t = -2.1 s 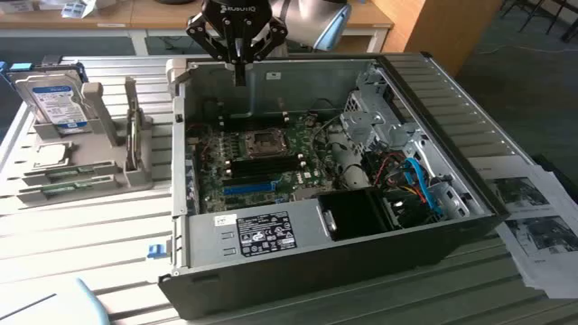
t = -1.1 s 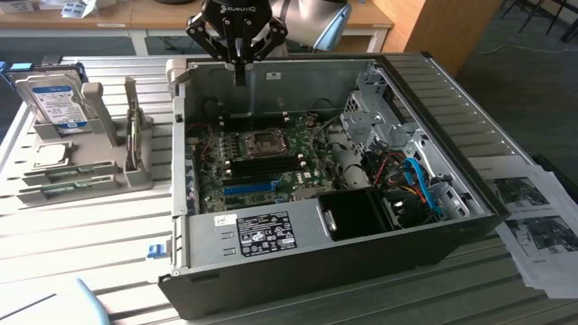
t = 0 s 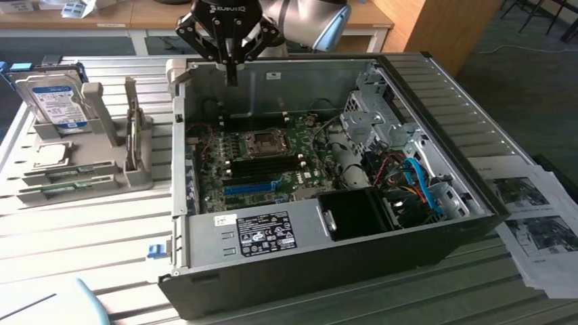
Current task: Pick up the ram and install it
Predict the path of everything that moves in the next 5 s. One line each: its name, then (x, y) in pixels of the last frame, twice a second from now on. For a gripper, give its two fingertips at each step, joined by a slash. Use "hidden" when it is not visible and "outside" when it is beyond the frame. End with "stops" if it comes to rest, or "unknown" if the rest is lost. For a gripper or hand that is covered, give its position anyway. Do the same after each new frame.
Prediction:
black two-finger gripper: (229, 86)/(235, 86) (223, 86)/(228, 86) (213, 86)/(219, 86) (206, 87)/(211, 87) (198, 87)/(203, 87) (190, 87)/(196, 87) (183, 88)/(188, 88) (175, 88)/(180, 88) (168, 88)/(173, 88) (161, 89)/(166, 89) (154, 89)/(159, 89)

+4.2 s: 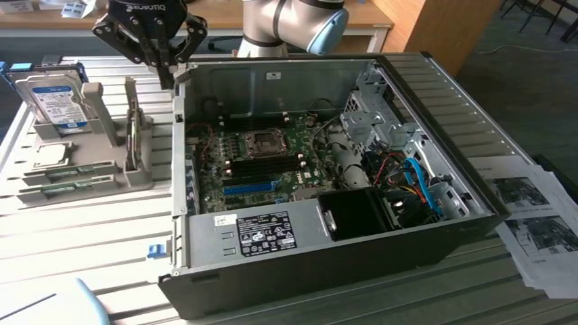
black two-finger gripper: (165, 88)/(171, 88) (158, 89)/(163, 89) (151, 90)/(156, 89) (144, 90)/(149, 89) (133, 91)/(138, 90) (122, 91)/(127, 90) (111, 91)/(116, 91) (101, 92)/(106, 92) (90, 92)/(95, 92) (74, 93)/(80, 92) (60, 93)/(66, 93)

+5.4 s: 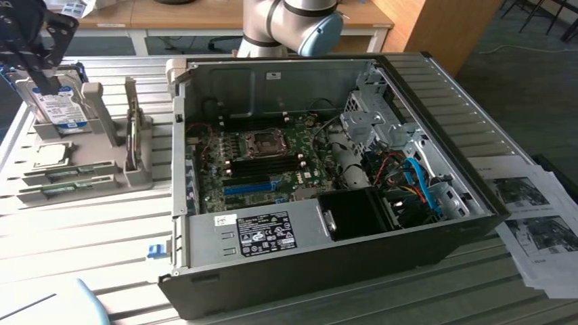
black two-finger gripper: (50, 94)/(55, 94) (40, 95)/(45, 94) (30, 95)/(36, 95) (19, 96)/(25, 95) (6, 97)/(12, 96) (6, 97)/(12, 96) (6, 97)/(12, 96) (6, 97)/(12, 96) (9, 93)/(14, 92) (11, 89)/(17, 88) (14, 85)/(19, 84)

